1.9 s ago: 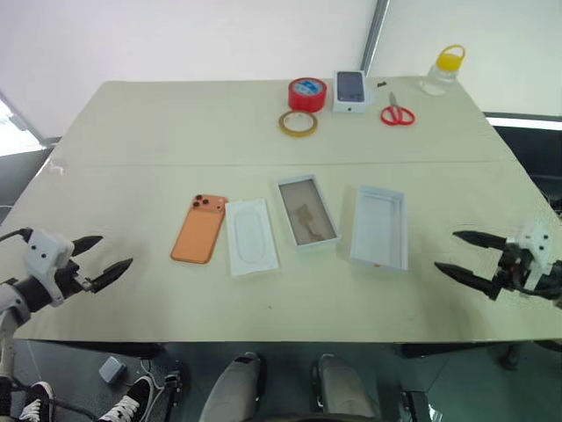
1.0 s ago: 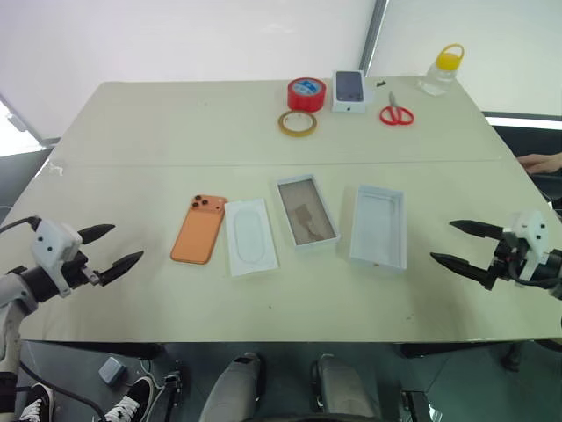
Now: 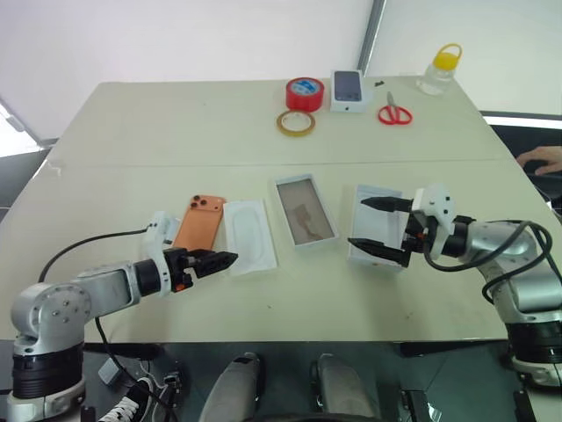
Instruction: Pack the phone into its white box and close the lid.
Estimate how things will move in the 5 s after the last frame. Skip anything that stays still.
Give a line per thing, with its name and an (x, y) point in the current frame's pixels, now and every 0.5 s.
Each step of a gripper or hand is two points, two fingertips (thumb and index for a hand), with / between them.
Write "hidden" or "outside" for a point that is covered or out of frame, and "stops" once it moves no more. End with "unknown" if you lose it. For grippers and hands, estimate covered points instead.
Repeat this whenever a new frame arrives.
white insert tray: (251, 236) (251, 236) (253, 237) (252, 231) (249, 216) (246, 200) (240, 159) (257, 190) (278, 206) (283, 214) (284, 215)
white box base with brown interior: (307, 212) (307, 212) (307, 212) (308, 211) (308, 210) (309, 208) (290, 211) (289, 216) stops
left gripper: (234, 255)/(238, 256) (250, 248)/(254, 247) (250, 250)/(253, 247) (240, 246)/(243, 244) (236, 231)/(238, 229) (231, 216)/(233, 213) (227, 178)/(229, 175) (240, 205)/(242, 203) (262, 213)/(266, 210) (262, 198)/(266, 196) (237, 199)/(249, 204)
right gripper: (360, 201)/(347, 239) (361, 201)/(347, 239) (361, 201)/(347, 238) (354, 206)/(341, 239) (333, 224)/(327, 244) (313, 241)/(312, 250) (280, 241)/(279, 245) (293, 228)/(290, 256) (326, 196)/(315, 226) (313, 189)/(303, 210) (296, 203)/(291, 215)
human hand: (536, 173)/(518, 165) (539, 184)/(528, 175) (539, 189)/(531, 179) (538, 189)/(530, 178) (538, 189)/(529, 178) (538, 188)/(529, 178) (537, 188)/(530, 178) (544, 185)/(535, 177) stops

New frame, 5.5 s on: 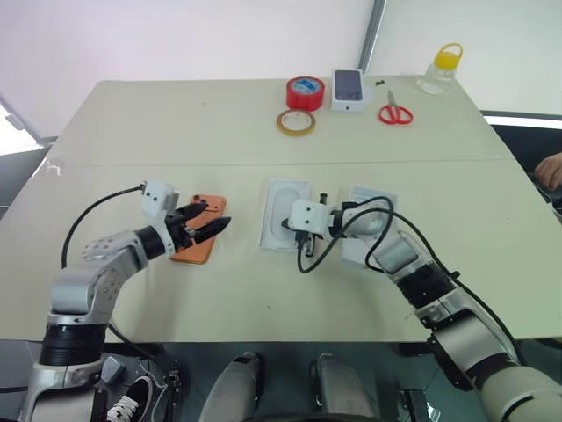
orange phone: (199, 229) (199, 229) (195, 230) (191, 230) (198, 231) (203, 232) (205, 230) (203, 227) (197, 209) (214, 196) (217, 194)
white insert tray: (284, 215) (284, 219) (282, 222) stops
white box base with brown interior: (285, 217) (284, 221) (282, 223) stops
left gripper: (208, 205)/(231, 218) (209, 202)/(232, 215) (183, 197)/(195, 202) (172, 214)/(177, 212) (190, 230)/(195, 227) (202, 234)/(208, 231) (205, 238)/(210, 235) (203, 237)/(207, 235) (199, 220)/(203, 218) (217, 209)/(220, 207) (220, 207)/(223, 204)
right gripper: (282, 222)/(281, 224) (280, 224)/(279, 227) (259, 206)/(257, 209) (232, 217)/(230, 221) (220, 234)/(219, 238) (219, 236)/(218, 240) (222, 238)/(221, 241) (221, 234)/(220, 239) (226, 217)/(221, 229) (262, 248)/(260, 264) (265, 254)/(264, 260)
human hand: (544, 185)/(535, 174) (544, 185)/(534, 174) (540, 183)/(529, 172) (537, 181)/(526, 171) (538, 182)/(527, 173) (538, 183)/(527, 174) (536, 182)/(526, 173) (533, 181)/(523, 172) (532, 179)/(519, 171) (533, 182)/(522, 177) (536, 182)/(525, 178)

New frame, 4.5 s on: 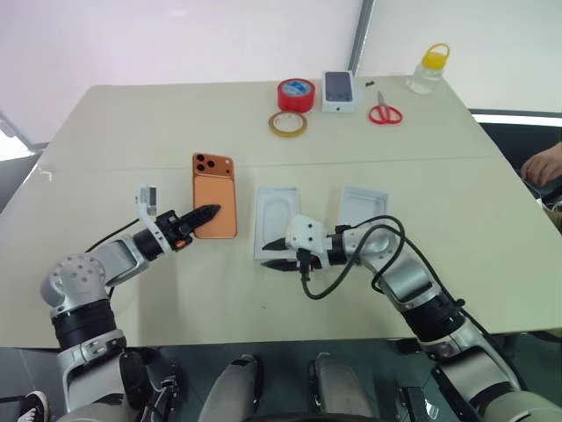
orange phone: (214, 196) (217, 194) (218, 194) (231, 196) (246, 209) (254, 222) (267, 234) (267, 234) (270, 234) (318, 223) (343, 223)
white insert tray: (277, 222) (278, 222) (278, 223) (264, 230) (265, 234) (266, 234) (266, 234) (266, 234) (270, 234) (318, 223) (343, 223)
white box base with brown interior: (277, 224) (278, 224) (278, 225) (264, 232) (265, 235) (266, 236) (266, 236) (266, 236) (270, 236) (318, 225) (343, 225)
white box lid with phone picture: (363, 229) (364, 229) (364, 229) (364, 229) (368, 230) (369, 230) (369, 230) (369, 230) (375, 231) (403, 229) (421, 231)
left gripper: (217, 209)/(220, 207) (220, 207)/(223, 204) (221, 207)/(225, 204) (233, 208)/(236, 205) (248, 221)/(251, 218) (252, 232)/(257, 229) (251, 228)/(257, 225) (235, 214)/(240, 212) (242, 231)/(245, 233) (292, 224)/(294, 226) (316, 221)/(319, 222)
right gripper: (262, 248)/(260, 264) (265, 254)/(264, 260) (269, 255)/(268, 260) (255, 264)/(254, 269) (277, 239)/(274, 256) (314, 221)/(309, 238) (311, 218)/(306, 235) (304, 220)/(301, 229) (294, 235)/(293, 237) (340, 216)/(339, 220) (365, 220)/(365, 224)
human hand: (533, 182)/(522, 177) (536, 182)/(525, 178) (543, 197)/(523, 179) (543, 200)/(522, 179) (545, 202)/(526, 181) (546, 200)/(529, 182) (546, 200)/(530, 183) (540, 184)/(525, 178) (549, 191)/(533, 184) (551, 197)/(541, 186) (552, 198)/(543, 187)

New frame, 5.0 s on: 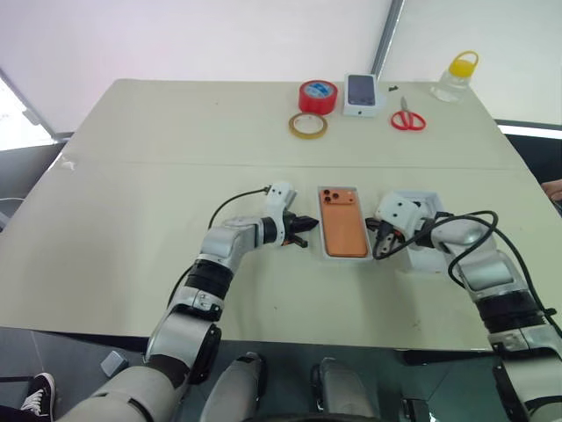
white box lid with phone picture: (421, 231) (421, 229) (433, 225) (436, 225) (435, 225) (434, 225) (420, 215) (366, 171) (300, 171) (279, 198) (299, 211)
left gripper: (316, 221)/(319, 222) (304, 219)/(309, 223) (261, 203)/(274, 220) (248, 199)/(260, 223) (248, 207)/(258, 235) (245, 216)/(252, 248) (245, 215)/(252, 246) (243, 202)/(254, 230) (239, 192)/(253, 216) (258, 205)/(266, 216) (288, 209)/(291, 211)
right gripper: (365, 220)/(365, 224) (370, 220)/(368, 228) (389, 207)/(378, 224) (388, 205)/(385, 206) (390, 236)/(386, 239) (394, 232)/(390, 235) (389, 219)/(387, 221) (346, 179)/(343, 181) (291, 178)/(288, 179) (274, 199)/(271, 200) (292, 199)/(290, 200)
human hand: (552, 198)/(543, 187) (545, 194)/(536, 183) (540, 191)/(531, 180) (543, 193)/(533, 181) (544, 192)/(532, 179) (543, 191)/(532, 179) (542, 193)/(529, 178) (541, 193)/(529, 178) (545, 194)/(531, 179) (540, 188)/(526, 176) (538, 185)/(524, 174)

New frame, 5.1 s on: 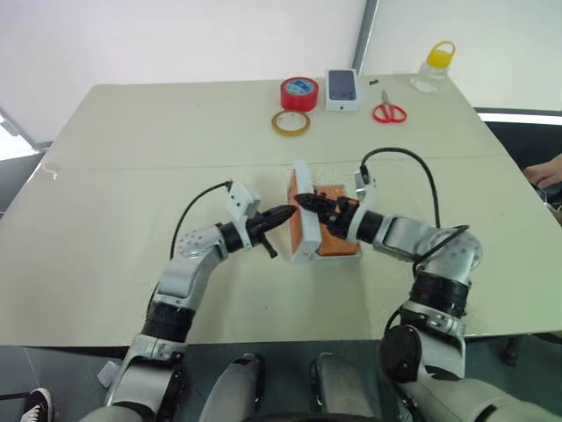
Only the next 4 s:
white box lid with phone picture: (304, 211) (321, 217) (327, 220) (329, 219) (344, 216) (342, 219) (342, 220) (341, 220) (337, 221)
left gripper: (293, 207)/(296, 208) (316, 204)/(319, 206) (285, 213)/(288, 215) (299, 221)/(302, 222) (314, 212)/(317, 214) (313, 215)/(315, 217) (320, 204)/(323, 206) (330, 193)/(332, 194) (327, 200)/(329, 203)
right gripper: (297, 197)/(294, 198) (373, 194)/(369, 195) (348, 200)/(346, 203) (351, 204)/(350, 207) (368, 206)/(366, 208) (365, 207)/(364, 210) (361, 205)/(360, 207) (357, 203)/(355, 205) (353, 211)/(352, 214)
human hand: (538, 186)/(524, 174) (534, 183)/(519, 171) (549, 193)/(535, 180) (547, 193)/(533, 178) (548, 193)/(533, 179) (546, 192)/(531, 178) (546, 192)/(532, 179) (547, 192)/(533, 179) (540, 193)/(525, 178)

